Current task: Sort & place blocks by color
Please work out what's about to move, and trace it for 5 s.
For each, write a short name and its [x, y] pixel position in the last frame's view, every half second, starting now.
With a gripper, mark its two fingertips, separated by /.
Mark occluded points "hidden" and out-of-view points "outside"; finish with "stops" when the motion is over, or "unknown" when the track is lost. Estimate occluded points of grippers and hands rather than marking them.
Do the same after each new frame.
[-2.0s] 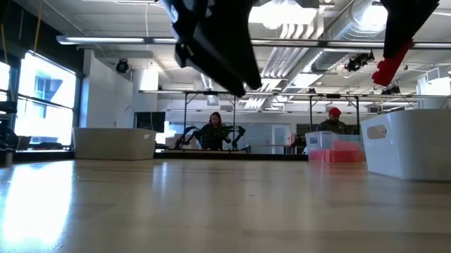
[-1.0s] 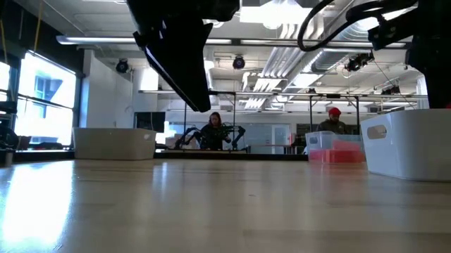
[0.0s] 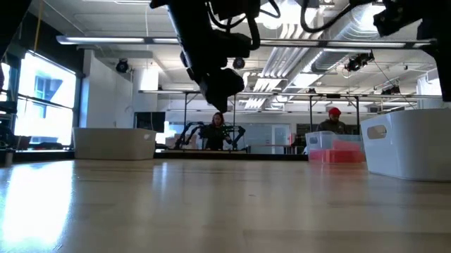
yellow toy block: hidden hidden hidden hidden hidden hidden hidden hidden [424, 55] [396, 56] [362, 58]
robot's left gripper: [217, 98]/[225, 109] [219, 118]/[225, 125] [219, 124]/[224, 128] [215, 122]/[221, 125] [211, 121]/[216, 124] [211, 121]/[216, 123] [212, 121]/[217, 123] [243, 109]/[246, 110] [305, 63]/[315, 54] [324, 41]/[338, 24] [324, 36]/[339, 24]
robot's right gripper: outside outside outside outside outside outside outside outside [450, 65]/[437, 67] [375, 55]/[368, 57] [339, 46]/[335, 48]

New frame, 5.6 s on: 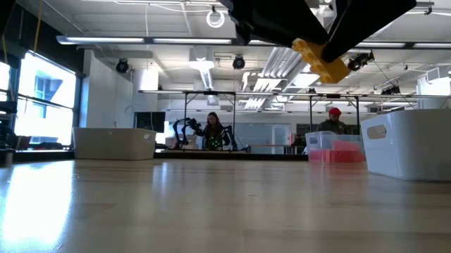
yellow toy block: [321, 60] [277, 77] [233, 93] [193, 107] [169, 113] [145, 118] hidden hidden hidden hidden hidden
robot's left gripper: [313, 55]/[319, 52] [286, 81]/[290, 82] [238, 108]/[237, 113] [194, 90]/[194, 95] [159, 104]/[161, 107] [141, 107]/[146, 110] [136, 110]/[144, 114] [155, 100]/[163, 98] [178, 48]/[183, 40] [148, 51]/[148, 41] [127, 52]/[122, 40]
robot's right gripper: [321, 60]/[318, 62] [307, 80]/[303, 80] [294, 90]/[293, 90] [292, 92]/[292, 91] [289, 91]/[289, 89] [289, 91]/[289, 89] [289, 91]/[289, 89] [282, 87]/[280, 84] [277, 58]/[280, 59] [297, 70]/[301, 73] [323, 50]/[325, 57]

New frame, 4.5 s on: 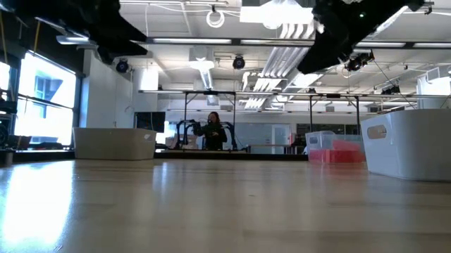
robot's left gripper: [148, 51]/[148, 41] [127, 52]/[122, 40] [120, 61]/[109, 49] stops
robot's right gripper: [297, 70]/[301, 73] [323, 50]/[325, 57] [344, 47]/[341, 57] [353, 63]/[346, 74] [356, 69]/[347, 80] stops

